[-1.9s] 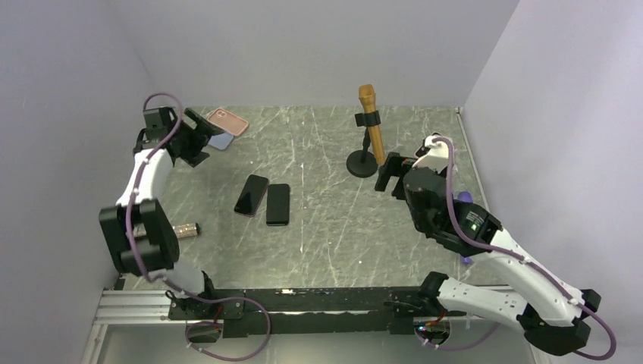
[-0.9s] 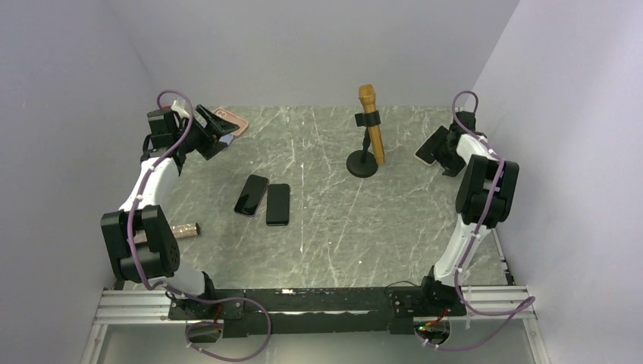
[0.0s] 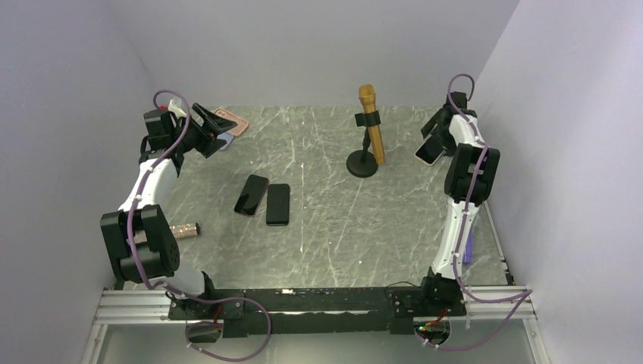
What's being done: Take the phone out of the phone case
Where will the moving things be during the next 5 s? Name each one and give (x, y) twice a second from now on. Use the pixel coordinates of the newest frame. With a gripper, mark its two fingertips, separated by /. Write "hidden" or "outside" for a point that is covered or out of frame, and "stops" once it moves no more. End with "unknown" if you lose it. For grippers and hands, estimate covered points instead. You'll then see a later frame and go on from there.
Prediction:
black phone with purple edge: (430, 150) (427, 150) (425, 162) (421, 183) (395, 209) (357, 236) (328, 200) (316, 196) (312, 198) (311, 189) (317, 188)
beige phone case: (430, 150) (427, 150) (425, 162) (421, 183) (395, 209) (357, 236) (328, 200) (316, 196) (312, 198) (311, 189) (317, 188)
robot's left gripper: (225, 141)/(235, 124) (225, 140)/(234, 123) (224, 140)/(233, 122) (226, 141)/(236, 124) (278, 148)/(295, 142) (295, 166)/(310, 165) (308, 183)/(321, 179) (316, 184)/(321, 183) (315, 186)/(317, 186) (317, 177)/(318, 177) (323, 177)/(324, 178)
robot's right gripper: (426, 140)/(444, 156) (423, 143)/(441, 155) (421, 147)/(438, 157) (414, 170)/(434, 182) (386, 201)/(406, 208) (347, 232)/(364, 233) (318, 197)/(337, 197) (304, 192)/(324, 190) (298, 196)/(324, 192) (305, 221)/(326, 212) (328, 232)/(333, 225)

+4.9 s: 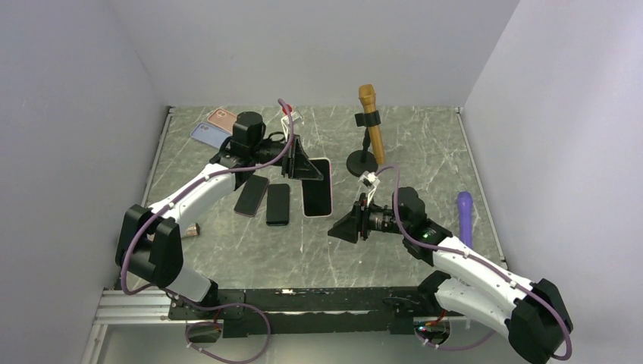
black phone with purple edge: (316, 187) (319, 195) (322, 199) (321, 205) (309, 217) (295, 203) (298, 179) (292, 187) (292, 192) stops
beige phone case: (316, 187) (319, 195) (322, 199) (321, 205) (309, 217) (295, 203) (298, 179) (292, 187) (292, 192) stops
robot's left gripper: (323, 176)/(323, 177) (328, 185)/(327, 186) (330, 189)/(330, 190) (331, 193)/(331, 194) (319, 204)/(318, 203) (314, 187)/(313, 187) (305, 156)/(305, 157) (298, 163)/(298, 163) (298, 169)/(298, 169) (300, 171)/(301, 172) (300, 174)/(301, 174)
robot's right gripper: (328, 231)/(333, 225) (327, 231)/(329, 227) (329, 232)/(332, 227) (329, 233)/(330, 230) (320, 251)/(319, 247) (304, 230)/(305, 226) (317, 197)/(320, 194) (328, 203)/(337, 198) (314, 211)/(316, 209) (312, 215)/(313, 213) (316, 219)/(317, 216)

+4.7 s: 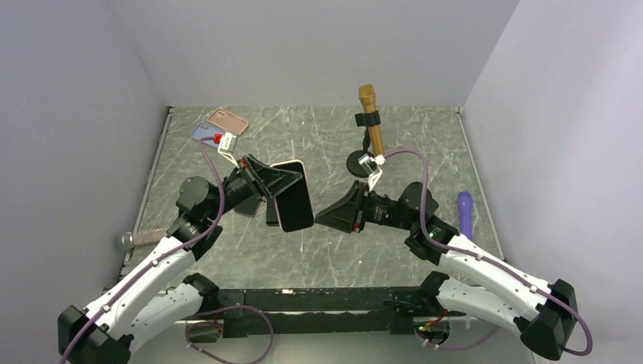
black phone with purple edge: (291, 196) (294, 196) (297, 198) (300, 206) (301, 208) (305, 210) (306, 209) stops
beige phone case: (291, 196) (294, 196) (297, 198) (300, 206) (301, 208) (305, 210) (306, 209) stops
robot's left gripper: (300, 172)/(301, 173) (301, 173)/(301, 173) (305, 173)/(305, 173) (310, 186)/(310, 186) (309, 187)/(310, 188) (279, 180)/(291, 190) (267, 204)/(280, 219) (291, 232)/(295, 241) (298, 233)/(301, 239) stops
robot's right gripper: (315, 218)/(316, 215) (314, 220)/(315, 216) (309, 220)/(309, 217) (300, 221)/(300, 221) (300, 223)/(299, 222) (305, 224)/(305, 223) stops

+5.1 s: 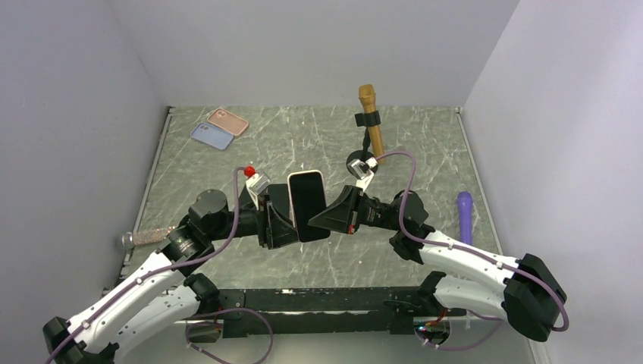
black phone with purple edge: (308, 206) (308, 204) (311, 207) (315, 210) (318, 209) (319, 207) (317, 207) (311, 211) (303, 222) (300, 217) (299, 208)
beige phone case: (308, 206) (308, 204) (257, 190) (212, 178) (196, 171) (195, 158) (199, 153) stops
robot's left gripper: (302, 229)/(305, 235) (308, 225)/(309, 226) (260, 218)/(262, 218) (216, 195)/(218, 194) (204, 177)/(204, 175) (207, 166)/(207, 164) (213, 162)/(215, 149) (203, 169)/(209, 143) (220, 155)/(227, 132) (218, 148)/(224, 126) (216, 144)/(221, 122)
robot's right gripper: (308, 221)/(308, 220) (307, 218)/(307, 218) (307, 222)/(307, 222) (313, 222)/(314, 222) (317, 222)/(317, 222) (317, 219)/(318, 219) (316, 219)/(317, 219) (311, 223)/(311, 222) (303, 233)/(304, 233) (291, 225)/(292, 225) (300, 215)/(301, 215)

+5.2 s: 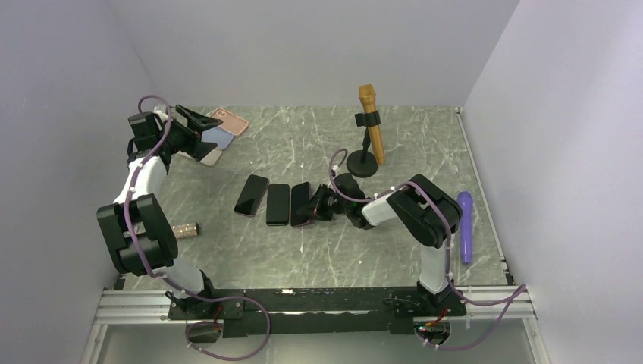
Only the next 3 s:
robot's left gripper: (216, 144)/(221, 121) (214, 144)/(218, 121) (213, 142)/(216, 120) (213, 144)/(217, 122) (241, 142)/(255, 127) (263, 148)/(287, 158) (249, 200)/(267, 214)
robot's right gripper: (297, 213)/(298, 214) (287, 214)/(289, 216) (279, 206)/(294, 217) (296, 224)/(319, 224) (338, 212)/(364, 213) (373, 209)/(397, 215) (371, 222)/(392, 226)

